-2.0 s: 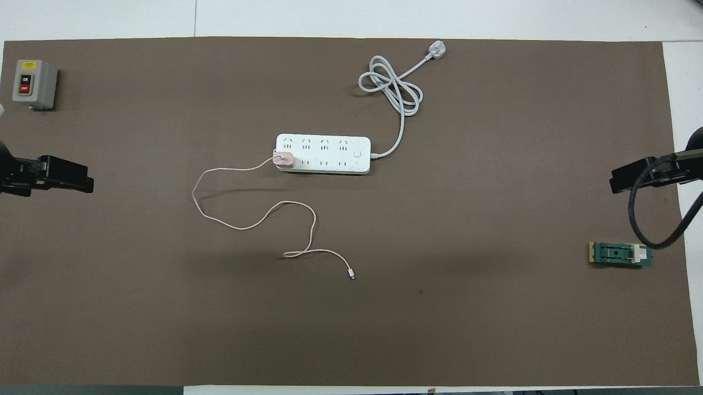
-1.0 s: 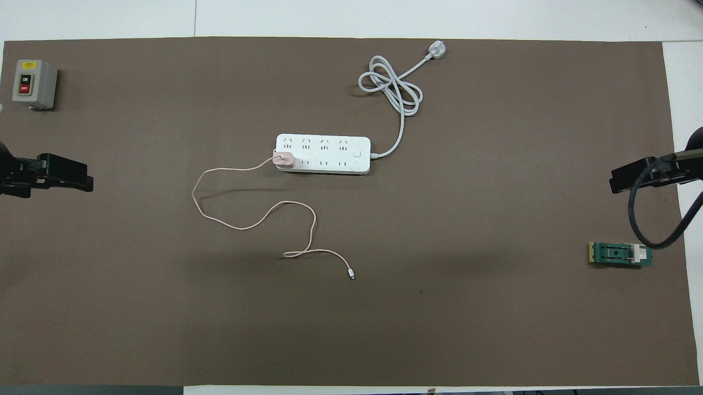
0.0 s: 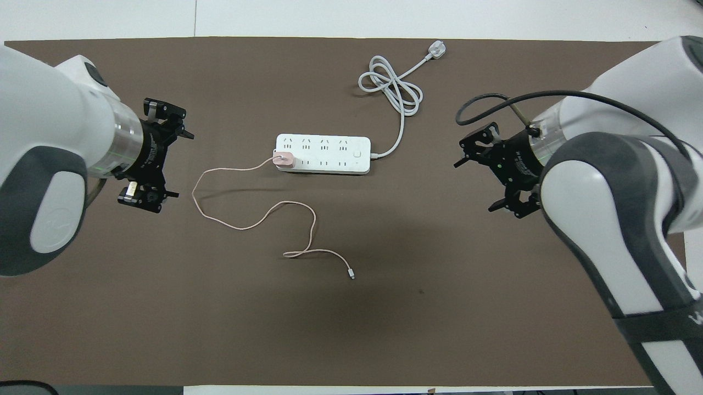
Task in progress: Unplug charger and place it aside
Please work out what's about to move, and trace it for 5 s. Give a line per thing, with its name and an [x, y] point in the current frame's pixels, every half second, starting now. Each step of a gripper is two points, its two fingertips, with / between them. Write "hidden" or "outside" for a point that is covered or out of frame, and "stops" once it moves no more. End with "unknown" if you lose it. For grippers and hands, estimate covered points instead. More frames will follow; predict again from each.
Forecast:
robot's left gripper: [184, 137]/[168, 191] [223, 130]/[224, 177] [258, 135]/[261, 177] [271, 129]/[275, 169] [279, 134]/[282, 174] [283, 140]/[284, 179] [286, 141]/[286, 180] [287, 142]/[286, 180] [289, 144]/[286, 179] [289, 154]/[288, 167] [289, 154]/[288, 167]
robot's right gripper: [492, 205]/[460, 165] [416, 194]/[404, 150] [365, 190]/[363, 151] [356, 180]/[355, 140] [354, 173]/[352, 136] [353, 174]/[350, 137] [353, 175]/[349, 139] [352, 177]/[346, 141] [353, 177]/[347, 140] [358, 173]/[352, 137] [358, 173]/[352, 137]

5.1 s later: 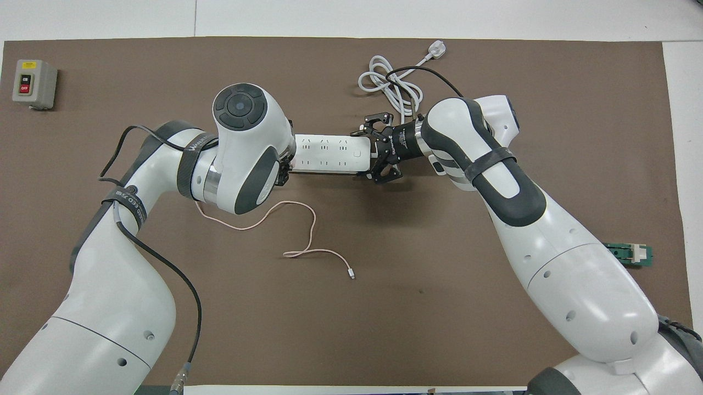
pink charger with cable: hidden hidden [283, 160] [275, 159] [237, 153] [184, 146] [161, 152] [151, 163] [127, 201] [132, 215] [128, 217]
robot's left gripper: [289, 154]/[288, 167] [289, 154]/[288, 167] [289, 154]/[287, 167] [279, 153]/[275, 167] [249, 147]/[240, 159] [199, 145]/[186, 154] [176, 152]/[162, 156] [141, 174]/[128, 175] [133, 203]/[122, 204] [140, 219]/[129, 221] [136, 216]/[106, 220]
robot's right gripper: [358, 173]/[352, 137] [358, 173]/[352, 137] [358, 173]/[352, 137] [358, 173]/[352, 137] [358, 173]/[352, 137] [354, 166]/[350, 129] [365, 156]/[359, 114] [419, 161]/[402, 115] [498, 168]/[460, 132] [580, 159]/[527, 154] [648, 167]/[588, 174]

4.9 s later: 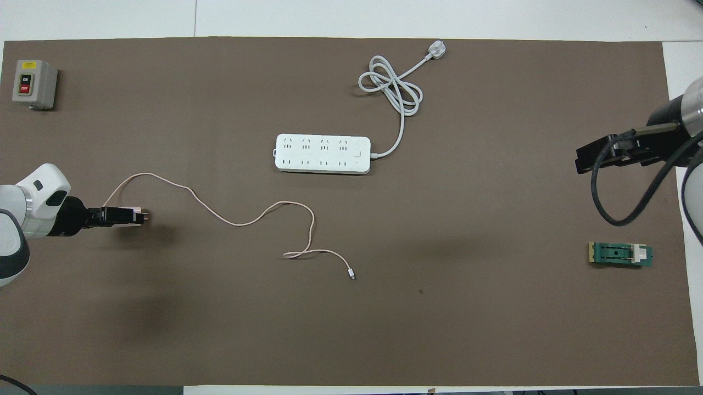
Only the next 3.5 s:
robot's left gripper: [140, 218]/[111, 222] [118, 202]/[86, 205] [86, 183]/[48, 190] [84, 169]/[39, 179] [50, 174]/outside [56, 172]/outside [73, 177]/[10, 180] [83, 190]/[22, 194]
robot's right gripper: [639, 160]/[580, 167] [668, 186]/[607, 191] [675, 183]/[614, 189] stops

